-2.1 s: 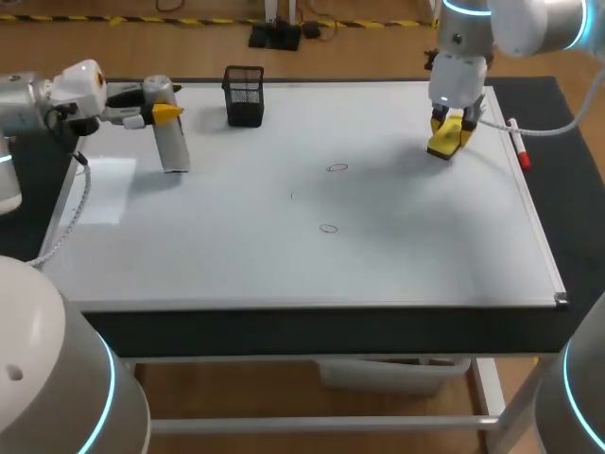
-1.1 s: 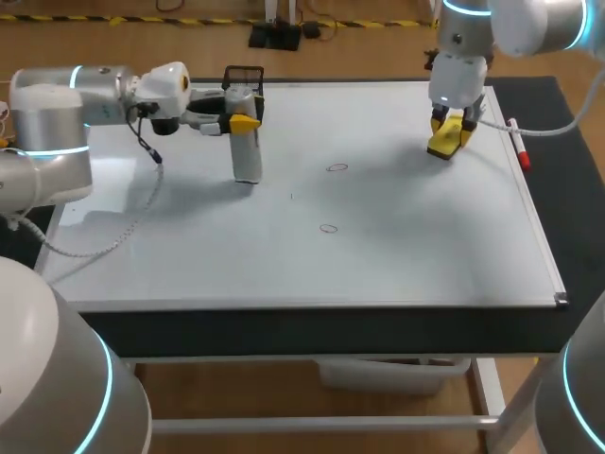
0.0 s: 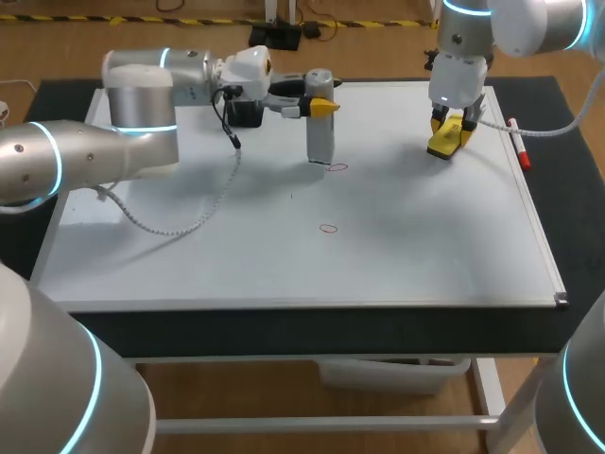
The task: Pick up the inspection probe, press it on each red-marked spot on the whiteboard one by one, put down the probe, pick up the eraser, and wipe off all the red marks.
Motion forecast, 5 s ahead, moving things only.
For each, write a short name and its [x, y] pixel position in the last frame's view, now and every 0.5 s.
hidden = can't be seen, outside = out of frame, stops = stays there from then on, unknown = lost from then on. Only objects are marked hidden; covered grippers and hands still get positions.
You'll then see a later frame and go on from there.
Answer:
gray inspection probe: [320, 116] [331, 121] [335, 124] [335, 125] [335, 126] [329, 121] [303, 114] [251, 112] [198, 109] [167, 110] [158, 110]
robot's left gripper: [333, 92] [346, 97] [349, 98] [349, 102] [348, 102] [345, 101] [320, 84] [260, 75] [200, 78] [170, 81] [164, 82]

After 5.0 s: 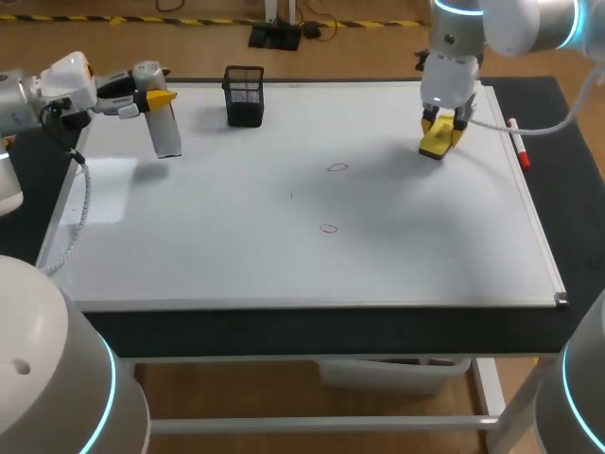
yellow whiteboard eraser: [439, 138] [386, 143] [345, 149] [321, 155] [315, 160] [320, 164] [328, 164] [341, 162] [355, 158] [349, 155] [332, 157]
robot's right gripper: [442, 137] [388, 142] [346, 149] [320, 154] [316, 158] [322, 162] [328, 164] [343, 160] [361, 158] [348, 143] [328, 154]

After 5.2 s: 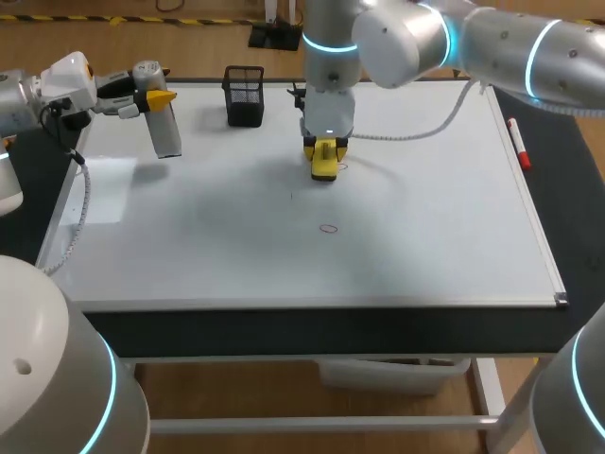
gray inspection probe: [158, 110] [158, 110] [158, 110] [158, 110] [158, 110] [158, 110] [158, 110] [158, 110] [171, 117] [205, 136] [239, 154]
yellow whiteboard eraser: [325, 158] [327, 160] [334, 160] [347, 158] [361, 155] [390, 143] [413, 141] [436, 139] [450, 138] stops
robot's left gripper: [164, 82] [164, 82] [164, 82] [164, 82] [164, 82] [164, 82] [164, 82] [164, 82] [164, 82] [196, 98] [249, 129]
robot's right gripper: [326, 156] [326, 158] [334, 159] [353, 158] [362, 154] [401, 135] [440, 133] [454, 138] stops

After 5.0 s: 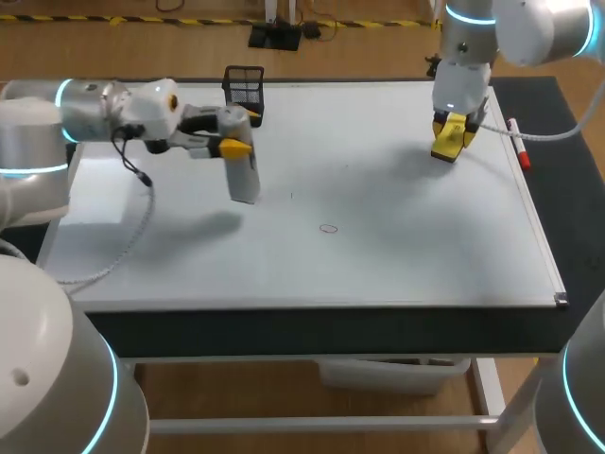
gray inspection probe: [239, 154] [282, 176] [310, 187] [326, 190] [329, 189] [328, 190] [327, 190] [322, 184] [297, 166] [245, 144] [195, 131]
robot's left gripper: [249, 129] [295, 157] [332, 168] [342, 168] [345, 168] [343, 169] [341, 170] [341, 170] [312, 145] [255, 119] [197, 105]

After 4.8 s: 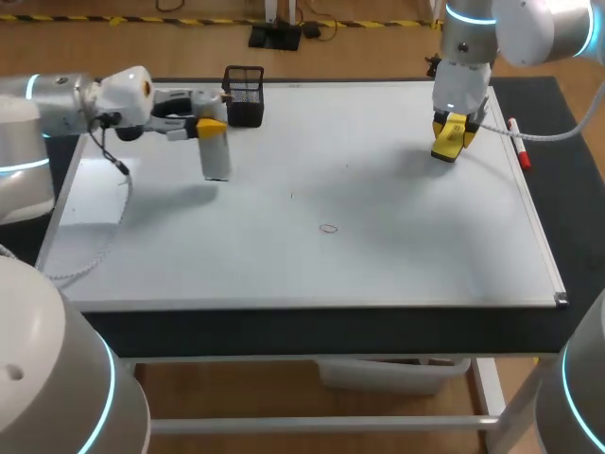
gray inspection probe: [212, 135] [170, 126] [145, 120] stops
yellow whiteboard eraser: [450, 138] [450, 138] [448, 141] [443, 150] [411, 164] [370, 189] [331, 212] [312, 224] [307, 229] [312, 227] [328, 226]
robot's left gripper: [220, 109] [169, 100] [149, 95] stops
robot's right gripper: [454, 138] [454, 138] [454, 138] [451, 147] [417, 161] [370, 186] [330, 213] [314, 221] [309, 226] [313, 224] [332, 223]

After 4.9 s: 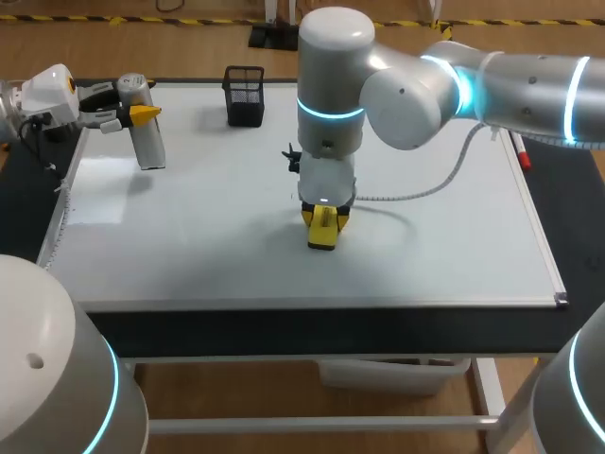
yellow whiteboard eraser: [323, 226] [348, 226] [354, 220] [359, 213] [365, 207] [377, 175] [384, 150] [385, 134] [386, 118] stops
robot's right gripper: [327, 223] [351, 223] [357, 214] [362, 209] [366, 203] [380, 172] [387, 146] [388, 130] [386, 118] stops

